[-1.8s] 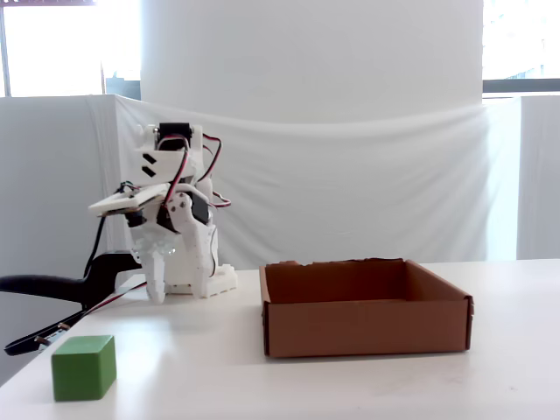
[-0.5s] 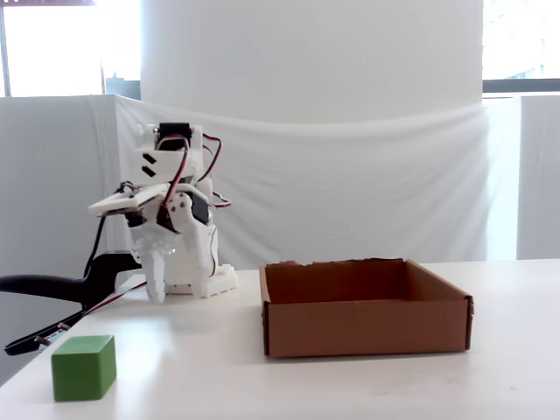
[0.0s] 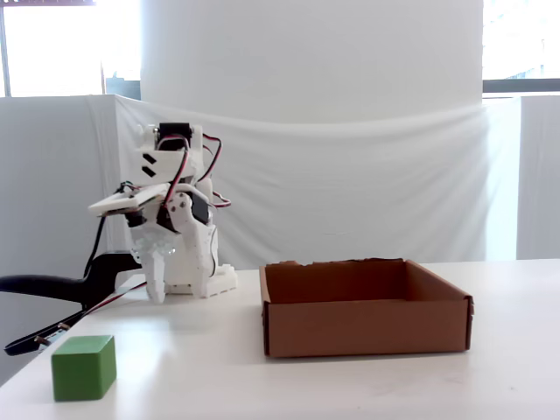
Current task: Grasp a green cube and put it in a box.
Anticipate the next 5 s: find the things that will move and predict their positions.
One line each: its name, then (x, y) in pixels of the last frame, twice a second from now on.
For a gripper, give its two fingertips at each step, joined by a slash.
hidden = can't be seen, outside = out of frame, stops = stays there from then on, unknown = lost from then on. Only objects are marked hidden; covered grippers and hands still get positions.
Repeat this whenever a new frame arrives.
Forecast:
gripper: (159, 302)/(202, 296) (159, 302)/(202, 296) (159, 302)/(202, 296) (159, 302)/(202, 296) (159, 302)/(202, 296) (159, 302)/(202, 296) (157, 302)/(198, 296) (156, 302)/(194, 297) (154, 302)/(189, 298) (159, 305)/(199, 302) (158, 289)/(215, 283)

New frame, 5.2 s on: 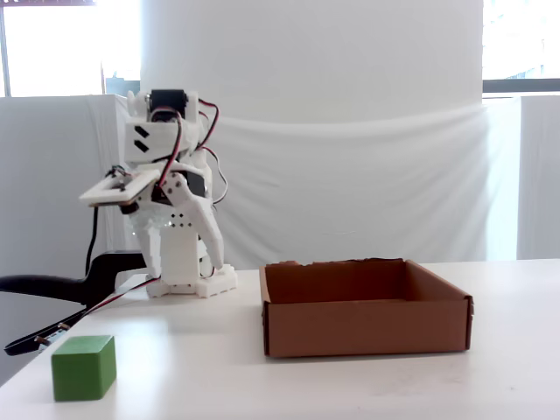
green cube: (84, 367) (84, 367) (84, 367) (84, 367) (85, 367) (96, 354) (116, 332) (200, 268) (292, 262) (323, 270) (312, 287)
gripper: (156, 276)/(219, 269) (98, 275)/(180, 279) (72, 293)/(158, 302) (66, 326)/(146, 333) (60, 359)/(135, 365) (70, 359)/(138, 363) (91, 338)/(151, 340) (175, 276)/(231, 274) (268, 270)/(317, 264) (298, 272)/(346, 266) (286, 279)/(338, 274)

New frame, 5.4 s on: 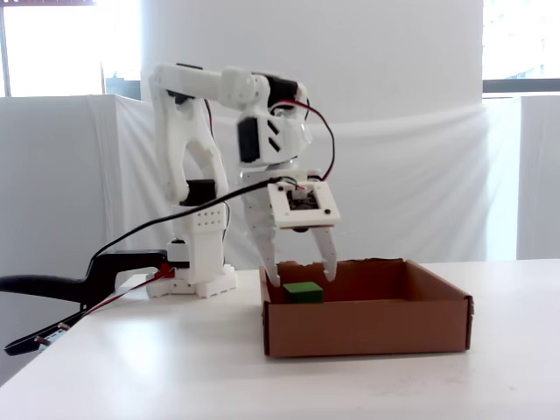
gripper: (277, 285)/(331, 280) (217, 236)/(269, 224) (173, 272)/(215, 270) (169, 290)/(208, 287) (167, 297)/(206, 294) (167, 303)/(205, 300) (169, 302)/(210, 298) stops

